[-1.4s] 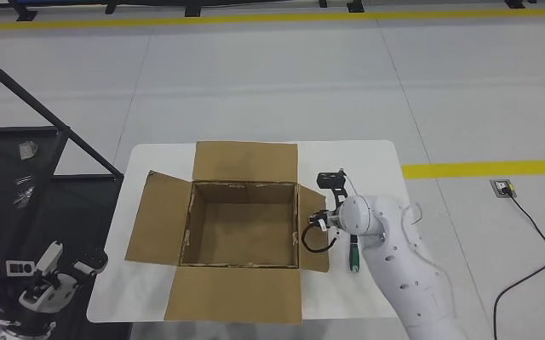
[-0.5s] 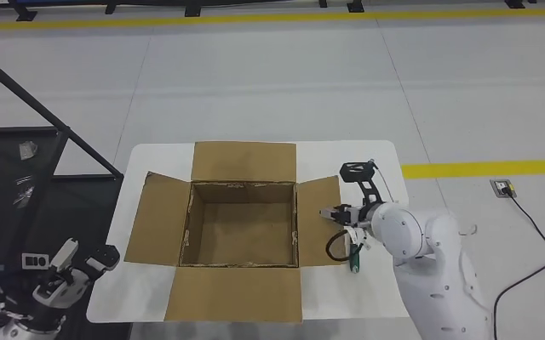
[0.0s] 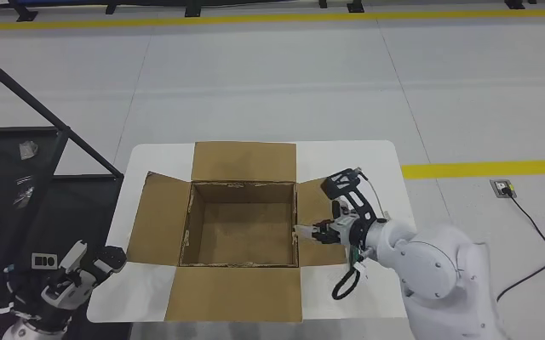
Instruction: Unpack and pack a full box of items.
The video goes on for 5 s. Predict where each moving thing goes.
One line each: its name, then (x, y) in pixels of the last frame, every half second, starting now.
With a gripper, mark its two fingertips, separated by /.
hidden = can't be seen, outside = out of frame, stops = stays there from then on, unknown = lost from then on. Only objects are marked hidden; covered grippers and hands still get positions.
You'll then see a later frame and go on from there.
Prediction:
robot's left gripper: (121, 250)/(79, 244) (118, 249)/(73, 242) (132, 247)/(96, 236) (140, 247)/(109, 234) (148, 246)/(123, 229) (154, 246)/(132, 227) (152, 247)/(128, 228) (155, 247)/(132, 228) (153, 247)/(130, 228) (151, 247)/(128, 229) (149, 247)/(125, 229)
robot's right gripper: (292, 231)/(335, 208) (309, 218)/(344, 217) (313, 207)/(346, 207) (299, 225)/(333, 209) (304, 216)/(336, 216) (308, 213)/(340, 215) (331, 222)/(376, 227) (333, 237)/(377, 239) (331, 239)/(372, 240) (341, 236)/(362, 236) (345, 236)/(360, 236)

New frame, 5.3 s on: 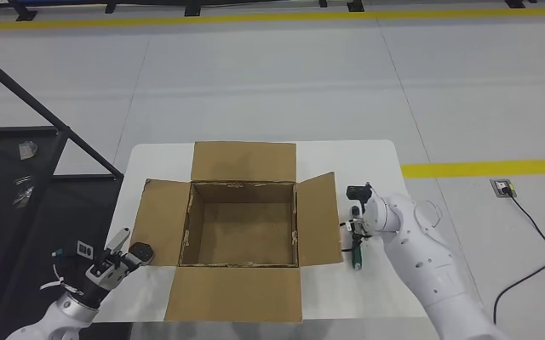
green-handled ratchet wrench: (356, 239) (354, 199) hidden hidden (260, 238) (254, 240) stops
robot's left gripper: (148, 248)/(124, 230) (147, 249)/(123, 232) (139, 252)/(110, 236) (106, 253)/(63, 240) (115, 252)/(75, 237) (115, 251)/(76, 236) (126, 249)/(91, 234) (129, 249)/(95, 235) (126, 251)/(90, 237) (130, 248)/(95, 233) (132, 247)/(98, 231)
robot's right gripper: (353, 232)/(354, 232) (368, 183)/(369, 183) (281, 162)/(283, 162) (239, 218)/(240, 217) (252, 230)/(252, 229) (233, 241)/(255, 223) (202, 242)/(230, 202) (236, 231)/(280, 184) (367, 168)/(418, 182) (366, 209)/(410, 222) (362, 219)/(400, 231)

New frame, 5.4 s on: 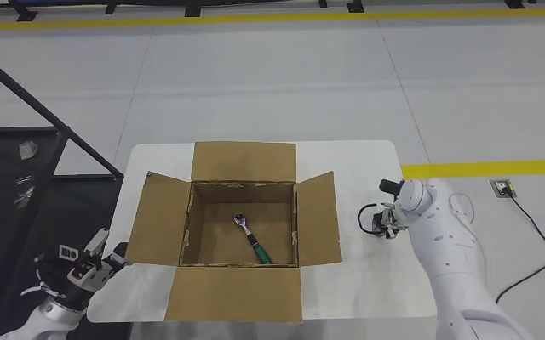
silver metal socket: (378, 228) (377, 197) (319, 196) hidden hidden (268, 235) (268, 235) hidden (268, 235) stops
robot's left gripper: (134, 247)/(102, 230) (132, 248)/(99, 232) (130, 250)/(96, 234) (122, 254)/(85, 239) (124, 253)/(88, 237) (125, 253)/(89, 238) (133, 252)/(102, 236) (142, 250)/(113, 236) (170, 244)/(148, 231) (198, 245)/(185, 228) (208, 246)/(203, 226)
robot's right gripper: (369, 226)/(387, 231) (373, 202)/(385, 204) (318, 179)/(333, 174) (259, 222)/(269, 214) (261, 237)/(271, 229) (250, 237)/(271, 223) (213, 223)/(237, 203) (209, 246)/(248, 207) (212, 232)/(250, 195) (291, 212)/(309, 192) (336, 198)/(347, 201)

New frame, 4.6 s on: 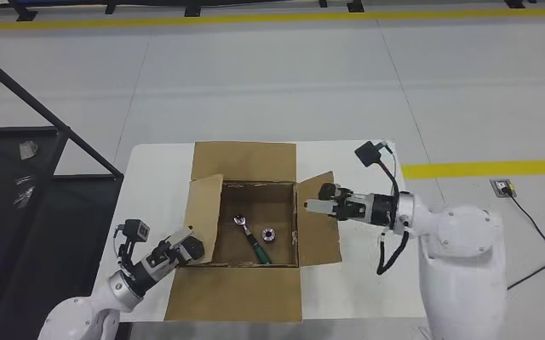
robot's left gripper: (200, 244)/(188, 227) (210, 247)/(207, 226) (212, 245)/(213, 222) (210, 243)/(210, 217) (187, 239)/(177, 217) (166, 277)/(153, 261) (186, 315)/(173, 308) (183, 279)/(156, 275) (189, 248)/(175, 233) (196, 245)/(189, 228) (198, 242)/(192, 223)
robot's right gripper: (305, 206)/(321, 194) (333, 201)/(346, 206) (304, 219)/(304, 216) (260, 231)/(276, 221) (248, 237)/(267, 223) (250, 232)/(264, 213) (252, 222)/(264, 204) (291, 167)/(308, 166) (287, 150)/(307, 162) (284, 152)/(293, 168) (300, 150)/(290, 165)

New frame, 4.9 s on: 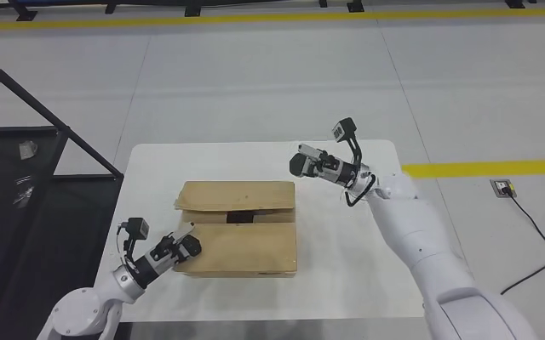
robot's left gripper: (197, 242)/(190, 223) (199, 239)/(193, 221) (163, 229)/(141, 213) (127, 237)/(93, 219) (154, 252)/(124, 226) (177, 245)/(151, 218) (181, 236)/(155, 210) (183, 237)/(160, 210) (165, 219)/(130, 201) (130, 210)/(83, 201) (128, 195)/(81, 190)
robot's right gripper: (301, 146)/(290, 162) (284, 185)/(282, 198) (286, 199)/(285, 215) (282, 206)/(284, 222) stops

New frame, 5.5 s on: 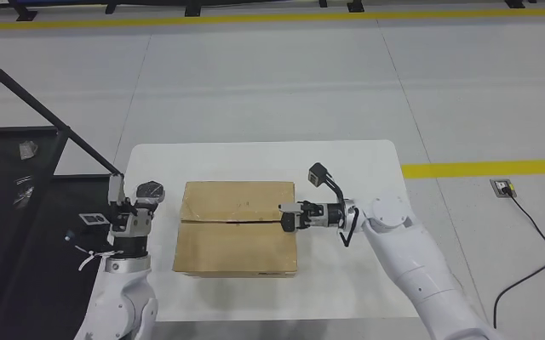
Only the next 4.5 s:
robot's left gripper: (154, 185)/(112, 177) (182, 183)/(155, 175) (211, 190)/(199, 183) (237, 199)/(236, 193) (257, 202)/(264, 196) (272, 201)/(283, 195) (283, 200)/(296, 193) (293, 199)/(307, 192) (292, 201)/(297, 196) (149, 201)/(94, 210)
robot's right gripper: (281, 205)/(282, 221) (297, 215)/(293, 219) (319, 223)/(310, 227) (330, 227)/(317, 231) (338, 228)/(323, 232) (344, 229)/(328, 234) (351, 233)/(334, 237) (356, 235)/(337, 239) (356, 235)/(337, 238) (341, 226)/(325, 222)

